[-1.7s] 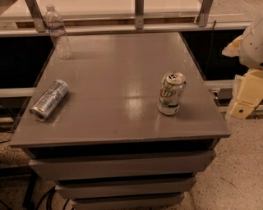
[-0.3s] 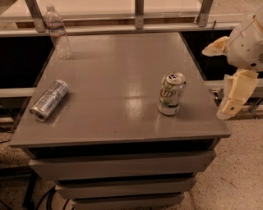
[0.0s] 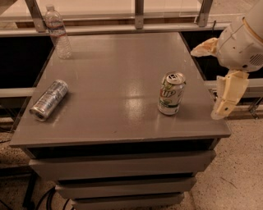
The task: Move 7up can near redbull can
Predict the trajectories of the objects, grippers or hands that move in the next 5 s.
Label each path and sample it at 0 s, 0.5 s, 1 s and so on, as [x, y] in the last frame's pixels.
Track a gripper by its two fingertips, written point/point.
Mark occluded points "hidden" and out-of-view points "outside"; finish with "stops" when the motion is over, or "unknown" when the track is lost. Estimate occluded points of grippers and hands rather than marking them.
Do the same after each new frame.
robot gripper: [191, 54]/[214, 118] [175, 55]/[204, 119] [162, 57]/[196, 119] [152, 59]/[189, 119] [146, 61]/[185, 118] [145, 64]/[183, 118] [145, 66]/[181, 117] [147, 67]/[181, 115] [150, 67]/[182, 114] [153, 67]/[185, 113] [156, 66]/[187, 112]

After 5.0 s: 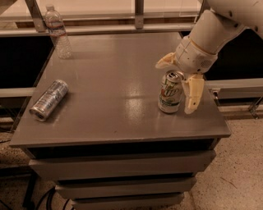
7up can: [171, 91] [171, 91] [171, 91] [169, 90] [165, 88] [162, 85] [154, 82] [145, 79] [136, 77] [129, 76] [122, 75]
robot gripper: [156, 66]/[187, 112] [159, 72]/[184, 108] [161, 77]/[180, 104] [162, 79]/[176, 100] [158, 76]/[172, 97] [154, 73]/[168, 94] [146, 70]/[161, 90] [137, 67]/[153, 87] [128, 65]/[145, 84] [120, 64]/[138, 83] [113, 64]/[132, 82]

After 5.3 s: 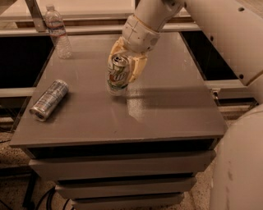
7up can: [118, 75] [112, 75] [107, 75] [102, 76] [97, 77] [90, 78] [84, 78] [79, 79] [75, 81] [73, 82] [70, 82]
robot gripper: [109, 64]/[129, 82] [103, 64]/[122, 82] [97, 64]/[117, 82] [92, 65]/[112, 82] [87, 66]/[108, 83] [80, 66]/[102, 83] [73, 66]/[96, 84] [68, 67]/[91, 85] [63, 69]/[86, 86] [61, 69]/[84, 87] [59, 70]/[83, 87]

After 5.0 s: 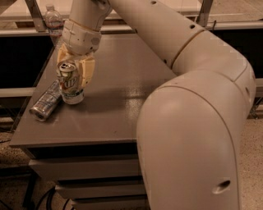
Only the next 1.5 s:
silver and blue redbull can: [49, 100] [47, 100] [42, 99] [39, 99]
robot gripper: [59, 70]/[83, 87] [58, 70]/[81, 88] [51, 66]/[89, 89] [46, 62]/[97, 91]

